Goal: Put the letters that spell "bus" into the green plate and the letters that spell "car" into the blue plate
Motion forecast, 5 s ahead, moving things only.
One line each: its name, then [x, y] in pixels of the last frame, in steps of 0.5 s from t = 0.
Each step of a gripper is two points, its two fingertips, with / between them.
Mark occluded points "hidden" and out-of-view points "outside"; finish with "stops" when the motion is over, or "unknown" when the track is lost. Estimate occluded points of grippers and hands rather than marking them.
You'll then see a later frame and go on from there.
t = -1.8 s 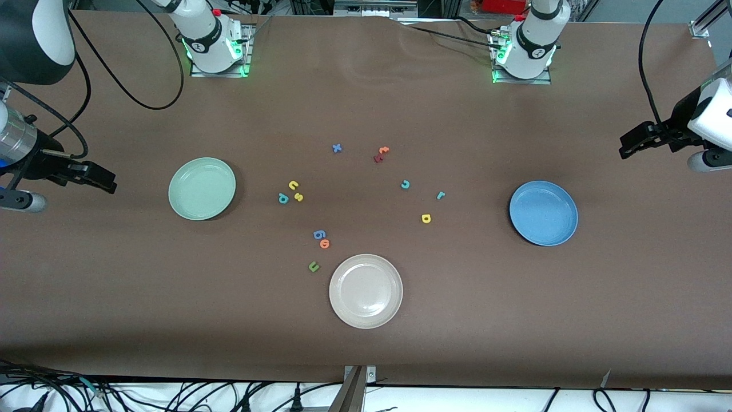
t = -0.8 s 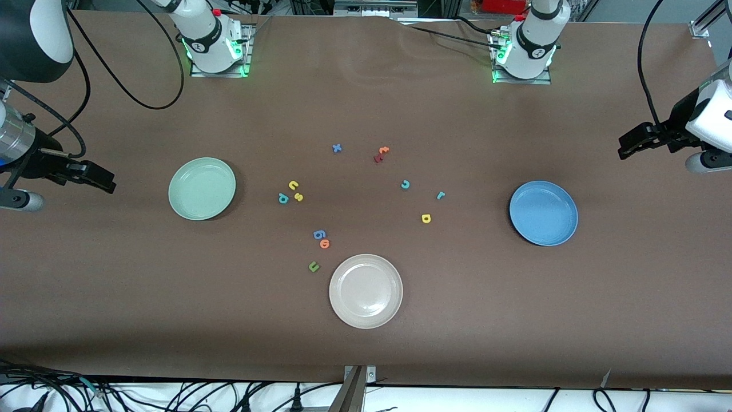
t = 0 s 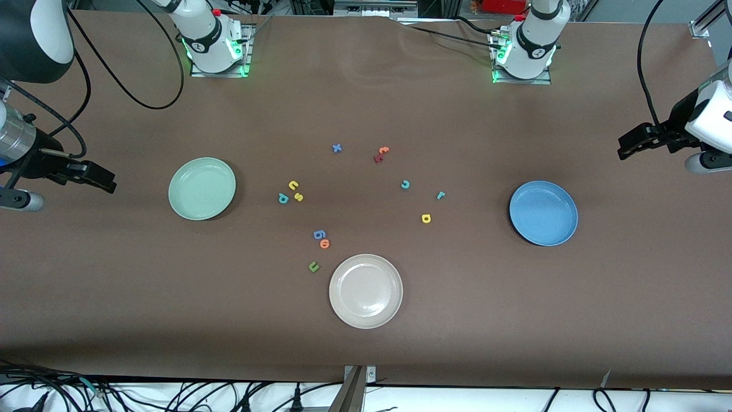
robot's right gripper: [69, 181]/[112, 189] [69, 181]/[112, 189] [71, 180]/[114, 187] [71, 180]/[114, 187] [71, 180]/[114, 187] [72, 180]/[115, 187] [72, 180]/[115, 187] [72, 180]/[115, 187] [74, 179]/[117, 187] [95, 173]/[138, 178] [122, 171]/[165, 175]

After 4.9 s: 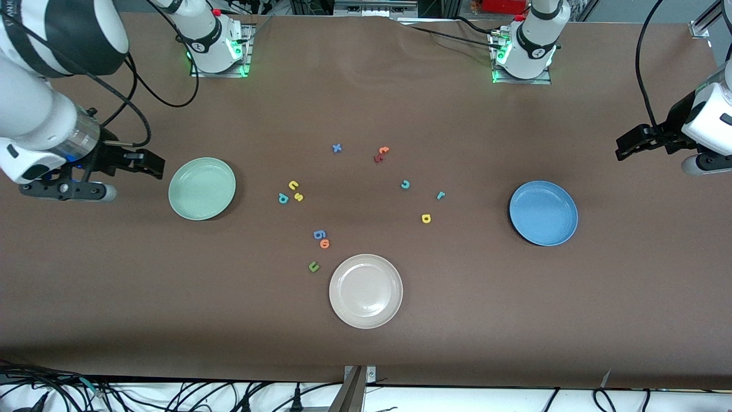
robot's left gripper: [619, 156]/[664, 150] [618, 156]/[664, 150] [612, 159]/[657, 153] [566, 167]/[608, 165] [508, 179]/[545, 178] [441, 210]/[474, 207] [414, 215]/[444, 211] [409, 214]/[438, 211] [412, 214]/[438, 212] [415, 215]/[435, 213] [419, 216]/[433, 215]
robot's right gripper: [116, 172]/[160, 175] [181, 166]/[219, 177] [239, 179]/[269, 192] [253, 194]/[280, 205] [265, 194]/[290, 207] [272, 196]/[295, 208] [274, 194]/[296, 205] [278, 195]/[292, 202] [279, 197]/[289, 202] [279, 197]/[288, 202] [233, 184]/[244, 189]

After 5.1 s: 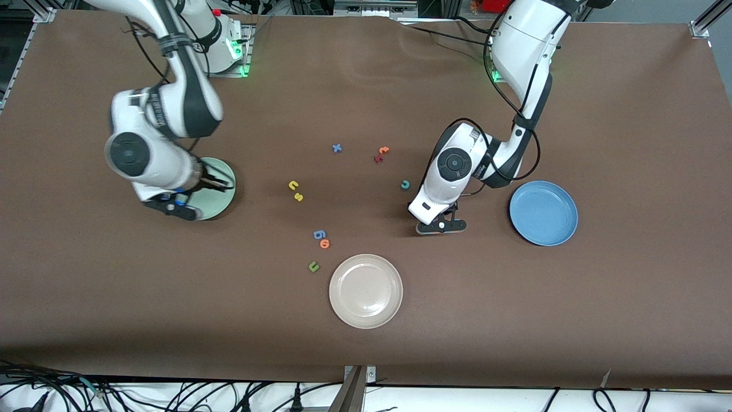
robot's left gripper: [420, 216]/[432, 216] [422, 216]/[430, 216] [423, 216]/[431, 215] [447, 218]/[456, 218] [489, 222]/[499, 223] [521, 210]/[530, 211] [527, 203]/[536, 205] [540, 201]/[549, 205] [538, 200]/[553, 206] [526, 198]/[551, 206] [468, 192]/[493, 193]
robot's right gripper: [207, 182]/[218, 186] [157, 185]/[168, 187] [177, 187]/[187, 189] [175, 186]/[191, 189] [173, 180]/[202, 186] [233, 181]/[261, 193] [268, 189]/[290, 206] [285, 193]/[305, 210] [291, 194]/[309, 209] stops

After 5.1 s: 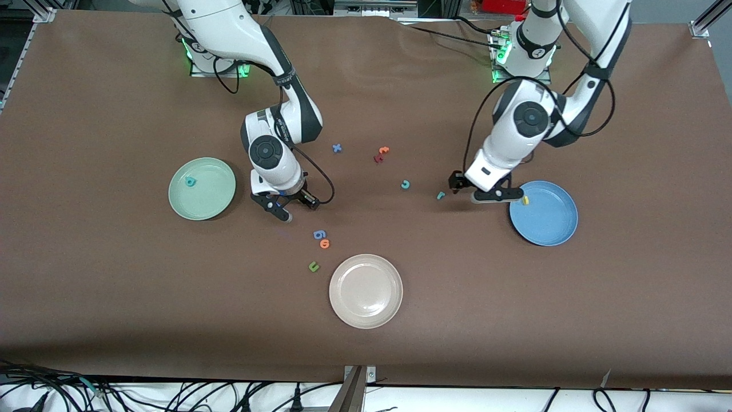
robot's left gripper: [454, 191]/[480, 190] [429, 194]/[453, 189] [426, 198]/[449, 194] [427, 198]/[446, 194] [430, 197]/[445, 194] [433, 196]/[444, 194] [435, 196]/[443, 194] [441, 194]/[450, 192] [473, 197]/[482, 197] [527, 207]/[536, 210] [546, 215]/[556, 220]
robot's right gripper: [296, 194]/[312, 205] [299, 198]/[307, 204] [296, 199]/[302, 203] [248, 187]/[256, 191] [202, 182]/[211, 185] [196, 183]/[205, 187] [193, 178]/[220, 187] [242, 171]/[268, 183] [269, 174]/[296, 183] [278, 175]/[305, 181] [280, 181]/[301, 186]

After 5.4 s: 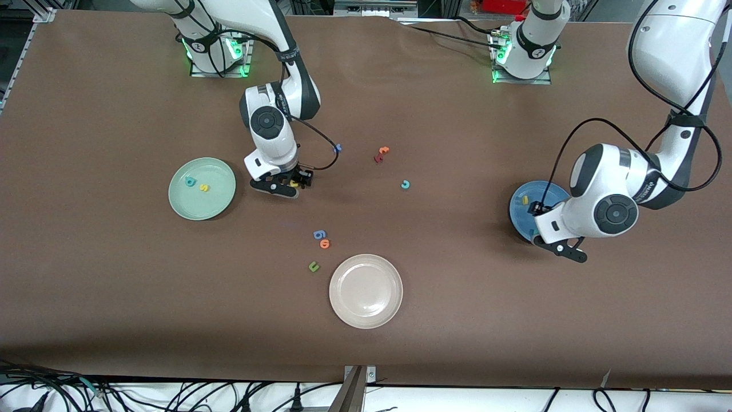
yellow letter u: [294, 182] hidden hidden hidden hidden [208, 175] stops
robot's left gripper: [537, 213]/[560, 222] [463, 211]/[495, 210] [414, 199]/[444, 194] [402, 198]/[429, 187] [397, 197]/[421, 185] [389, 192]/[409, 179] [391, 191]/[406, 181] [392, 191]/[405, 182] stops
robot's right gripper: [282, 181]/[303, 186] [285, 181]/[303, 186] [292, 184]/[300, 186] [274, 179]/[282, 181] [225, 172]/[234, 175] [195, 172]/[204, 174] [199, 169]/[214, 173] [194, 168]/[222, 176] [165, 162]/[196, 170] [133, 164]/[168, 172] [106, 162]/[143, 171]

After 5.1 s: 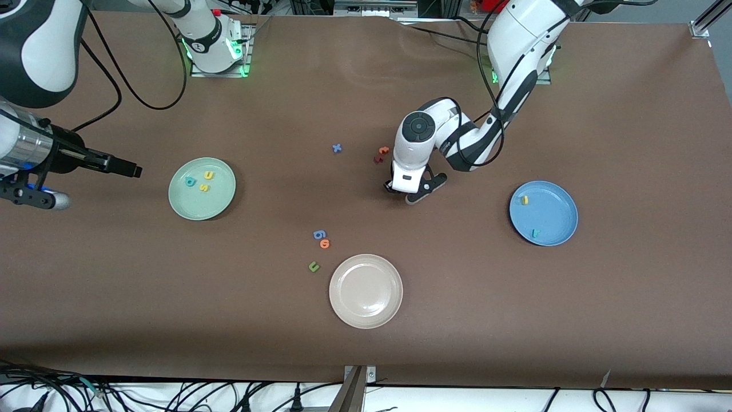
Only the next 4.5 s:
robot's left gripper: [397, 189]/[405, 185] [398, 189]/[405, 185] [409, 195]/[417, 190] [452, 200]/[461, 197] [514, 213]/[524, 213] [539, 222]/[549, 224] [535, 227]/[545, 229] [539, 220]/[555, 224] [564, 198]/[601, 203] [594, 178]/[636, 179]
robot's right gripper: [103, 163]/[139, 172] [92, 174]/[127, 182] [75, 171]/[117, 177] [61, 171]/[104, 176] [59, 165]/[104, 169] [62, 167]/[107, 171] stops

